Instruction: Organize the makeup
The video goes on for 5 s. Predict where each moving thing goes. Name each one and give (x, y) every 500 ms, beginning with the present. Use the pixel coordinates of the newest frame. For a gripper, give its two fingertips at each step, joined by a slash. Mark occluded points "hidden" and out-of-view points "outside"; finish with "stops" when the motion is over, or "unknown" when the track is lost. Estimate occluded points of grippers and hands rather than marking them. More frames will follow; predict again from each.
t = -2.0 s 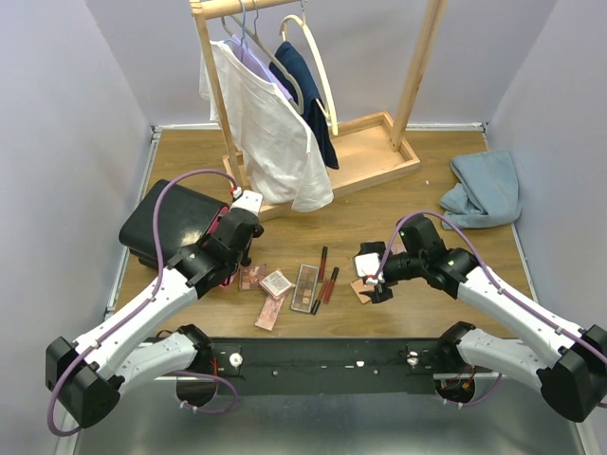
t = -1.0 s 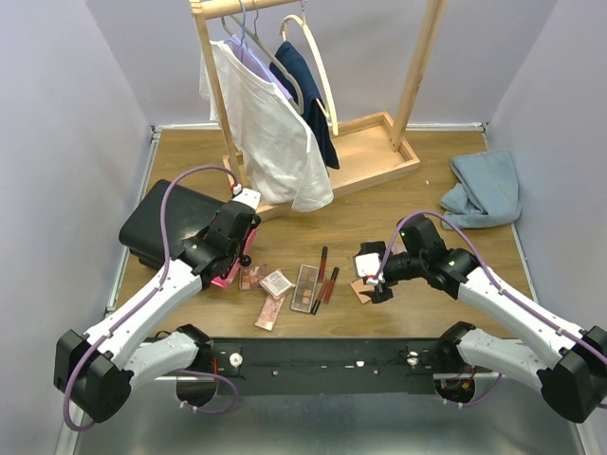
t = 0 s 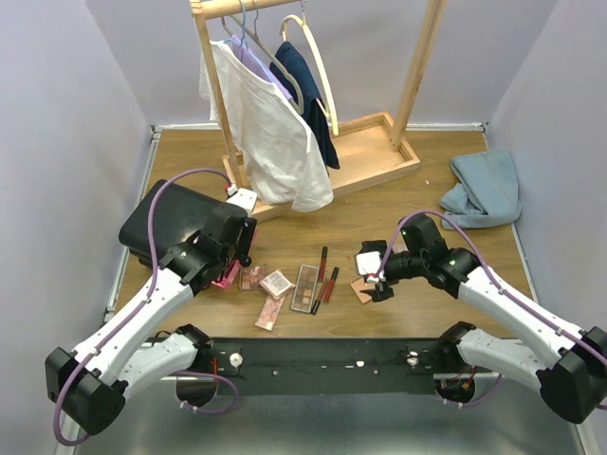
red lip gloss with black cap: (331, 285) (331, 285) (331, 285) (331, 285) (331, 285) (331, 285) (331, 287) (334, 289) (342, 293) (343, 298) (342, 300)
robot's left gripper: (223, 234)/(243, 240) (226, 228)/(256, 236) (237, 235)/(267, 246) (232, 234)/(263, 245) (231, 234)/(262, 244) (231, 234)/(262, 244) (230, 234)/(261, 244) (231, 234)/(262, 244) (247, 238)/(275, 251) (278, 258)/(300, 265) (309, 286)/(329, 293)
robot's right gripper: (360, 290)/(354, 258) (359, 296)/(351, 264) (360, 309)/(349, 280) (352, 294)/(342, 275) (340, 288)/(331, 273) (339, 286)/(331, 276) (342, 287)/(337, 281) (343, 287)/(341, 285) (348, 287)/(346, 284) (349, 296)/(348, 293) (348, 295)/(347, 292)

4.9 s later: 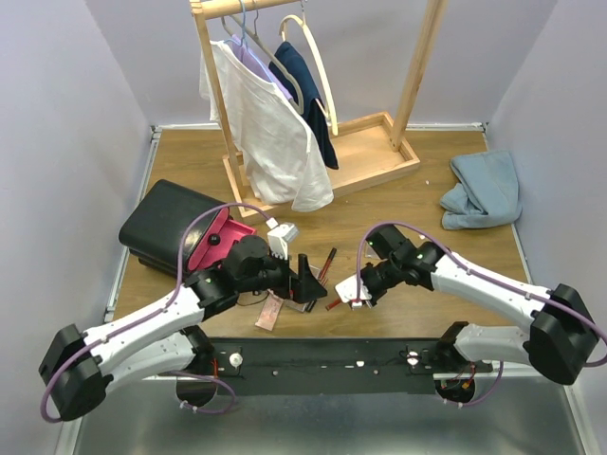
red lip gloss with black cap: (342, 300) (342, 300) (342, 300) (323, 289) (303, 278) (275, 256) hidden hidden hidden hidden hidden
robot's left gripper: (306, 283)/(326, 291) (324, 292)/(339, 297) (342, 304)/(345, 305) (340, 305)/(342, 306) (310, 296)/(312, 297) (273, 265)/(275, 266) (231, 238)/(233, 239) (232, 238)/(234, 238) (230, 237)/(232, 237) (226, 235)/(234, 238) (221, 231)/(240, 236)
robot's right gripper: (349, 296)/(347, 293) (349, 296)/(347, 293) (348, 296)/(347, 293) (353, 306)/(340, 280) (354, 302)/(342, 270) (355, 298)/(343, 266) stops

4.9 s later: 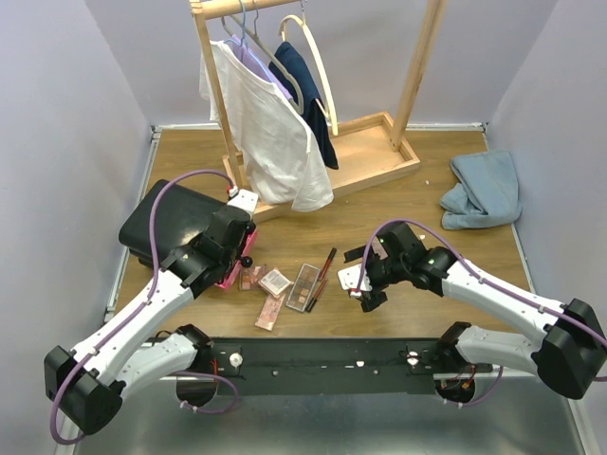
dark red lip gloss with black cap: (327, 264) (327, 264) (327, 264) (327, 264) (327, 265) (327, 266) (332, 268) (336, 273) (343, 280) (346, 284) (339, 282)
brown lip gloss with black cap: (317, 296) (317, 296) (317, 296) (317, 296) (321, 296) (328, 298) (343, 301) stops
robot's left gripper: (224, 234)/(236, 238) (224, 225)/(257, 234) (232, 232)/(263, 243) (231, 232)/(262, 243) (230, 232)/(262, 243) (231, 232)/(263, 243) (234, 233)/(265, 245) (261, 243)/(287, 257) (309, 280)/(323, 286) (333, 290)/(344, 295) (337, 295)/(340, 297)
robot's right gripper: (355, 297)/(344, 264) (354, 303)/(342, 271) (353, 309)/(338, 280) (338, 279)/(326, 258) (333, 266)/(326, 257) (334, 262)/(332, 260) (343, 268)/(341, 265) (341, 272)/(340, 269) (345, 286)/(343, 282) stops

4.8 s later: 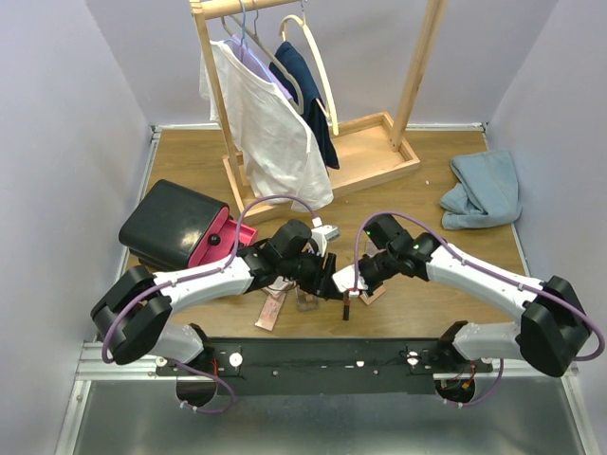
dark red lip gloss with black cap: (346, 284) (324, 277) (302, 269) (267, 252) hidden hidden hidden hidden hidden hidden hidden
robot's left gripper: (336, 293)/(344, 297) (336, 297)/(338, 297) (305, 283)/(307, 284) (264, 262)/(266, 262) (243, 251)/(245, 251) (233, 251)/(236, 250) (222, 249)/(238, 248) (222, 243)/(253, 244) stops
robot's right gripper: (344, 288)/(342, 285) (345, 290)/(343, 286) (347, 291)/(335, 265) (347, 289)/(336, 262) (347, 288)/(336, 261) (347, 288)/(336, 261) (347, 288)/(336, 261) (351, 306)/(335, 282) (352, 313)/(336, 291) (350, 317)/(337, 301) (349, 310)/(340, 298)

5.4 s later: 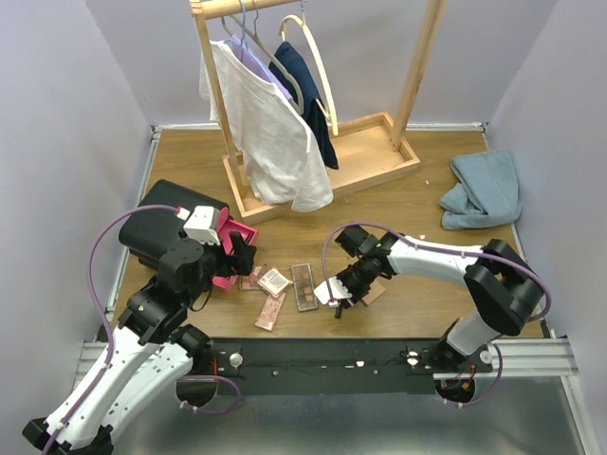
brown lip gloss with black cap: (341, 300) (333, 296) (338, 292) (339, 294) (338, 296) (337, 297) (334, 297) (314, 291) (293, 283) hidden hidden
robot's left gripper: (222, 243)/(254, 246) (222, 243)/(254, 246) (233, 244)/(263, 250) (281, 268)/(301, 274) (312, 292)/(329, 296) (328, 296)/(335, 298) (334, 301)/(334, 301) (315, 295)/(316, 296) (281, 278)/(282, 279) (256, 258)/(258, 258) (240, 249)/(242, 249)
robot's right gripper: (344, 302)/(337, 293) (334, 291)/(333, 290) (338, 287)/(337, 286) (339, 290)/(339, 289) (336, 292)/(336, 292) (336, 293)/(335, 292) (338, 296)/(335, 292) (341, 300)/(325, 270) (341, 294)/(326, 263) stops

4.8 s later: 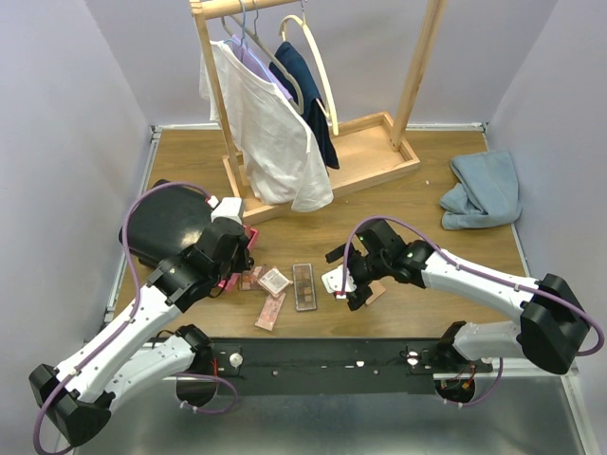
pink organizer drawer: (230, 254) (230, 254) (230, 254) (230, 254) (230, 254) (230, 254) (230, 254) (228, 253) (220, 251) (211, 249) (206, 249)
robot's left gripper: (245, 251)/(246, 251) (234, 248)/(235, 248) (228, 251)/(229, 251) (216, 250)/(236, 248) (239, 250)/(247, 250) (267, 265)/(268, 266) (281, 278)/(283, 279) (279, 278)/(282, 278) (261, 268)/(273, 271) (234, 253)/(262, 254) (228, 244)/(259, 244)

